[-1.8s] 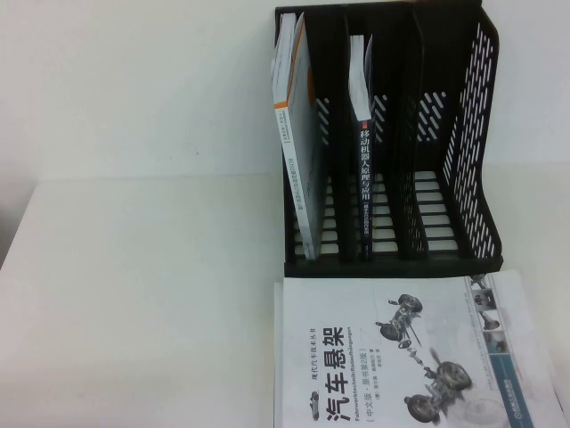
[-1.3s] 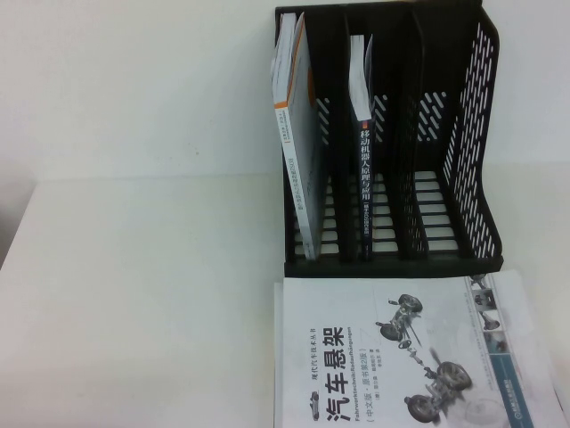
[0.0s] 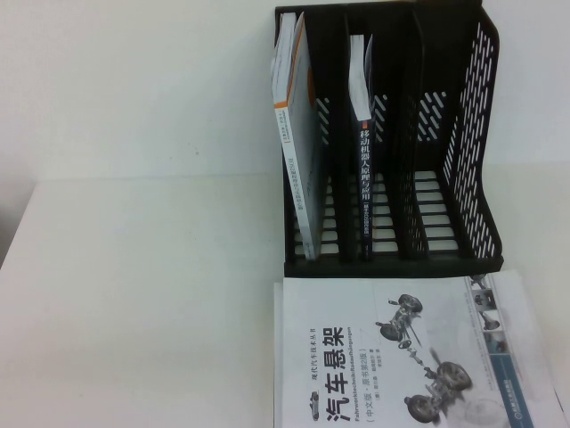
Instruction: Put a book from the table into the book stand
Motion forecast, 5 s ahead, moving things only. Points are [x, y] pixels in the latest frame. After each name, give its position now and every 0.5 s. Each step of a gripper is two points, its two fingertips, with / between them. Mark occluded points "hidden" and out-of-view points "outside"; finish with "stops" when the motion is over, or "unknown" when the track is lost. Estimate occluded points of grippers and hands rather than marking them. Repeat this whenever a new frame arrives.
white book with car suspension cover: [413, 360] [413, 360] [413, 360] [413, 360] [412, 360] [394, 359] [367, 357] [342, 356] [329, 356] stops
robot's left gripper: outside outside [158, 352]/[158, 352] [208, 352]/[208, 352] [212, 341]/[212, 341] [212, 341]/[212, 341] [251, 334]/[257, 325] [225, 332]/[237, 303] [191, 332]/[204, 304] [202, 387]/[215, 348] [211, 383]/[223, 340]
robot's right gripper: outside outside outside outside [552, 360]/[552, 360] [515, 361]/[515, 361] [507, 359]/[507, 359] [455, 349]/[455, 349] stops

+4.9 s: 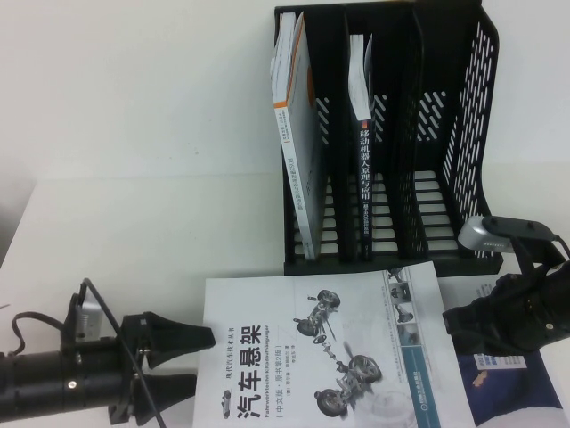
white book with car suspension cover: [329, 356] [329, 356] [329, 356] [329, 356] [326, 342] [333, 205] [373, 153] [413, 101] [438, 55] [451, 13] hidden
robot's left gripper: [203, 381]/[215, 339] [252, 410]/[269, 369] [264, 413]/[282, 376] [268, 401]/[277, 383] [265, 359]/[274, 342] [263, 193]/[268, 188] outside outside [401, 25]/[415, 21] outside outside
robot's right gripper: [451, 348]/[451, 348] [451, 348]/[451, 348] [451, 348]/[451, 348] [451, 348]/[451, 348] [461, 345]/[461, 345] [462, 341]/[462, 341] [465, 347]/[465, 347] [478, 348]/[478, 348] [479, 355]/[479, 355] stops

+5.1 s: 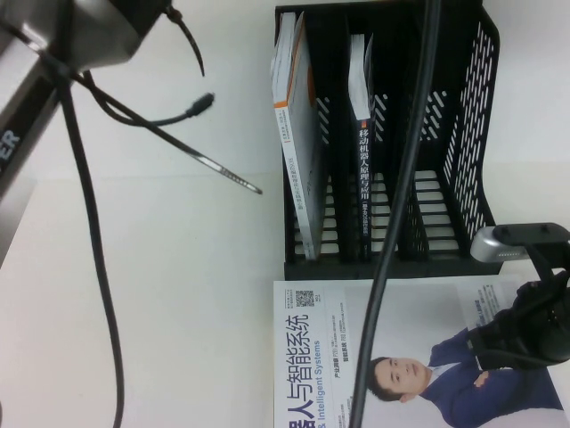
white book with car suspension cover: hidden hidden [429, 78] [417, 70] [396, 56] [431, 43] [424, 70] [417, 96] [432, 134] [431, 138] [433, 148]
robot's left gripper: outside outside [391, 28]/[403, 23] [353, 31]/[365, 27] [348, 4]/outside outside [384, 10]/[396, 4] [384, 40]/[396, 35] [419, 92]/[432, 88] [415, 83]/[427, 79] [421, 122]/[432, 120]
robot's right gripper: [479, 358]/[480, 358] [480, 359]/[480, 358] [480, 359]/[480, 359] [480, 360]/[480, 360] [481, 360]/[481, 360] [481, 359]/[481, 359] [481, 360]/[481, 360] [497, 339]/[497, 339] outside outside outside

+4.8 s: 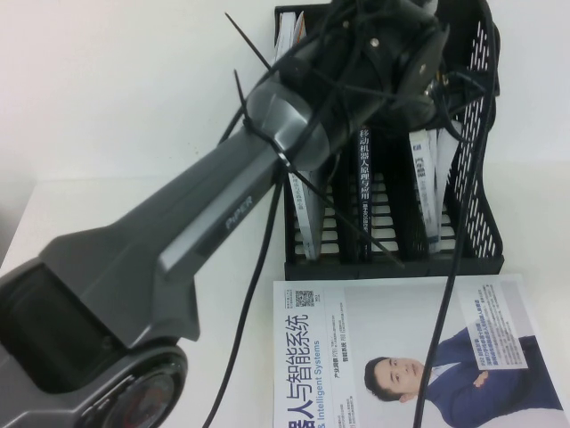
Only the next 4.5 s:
white book with car suspension cover: [432, 145] [435, 143] [439, 133] stops
robot's left gripper: [419, 114]/[430, 111] [430, 110]/[466, 102] outside outside outside outside [497, 207]/[497, 207] [514, 355]/[514, 355] [431, 240]/[431, 240] [143, 151]/[143, 151]

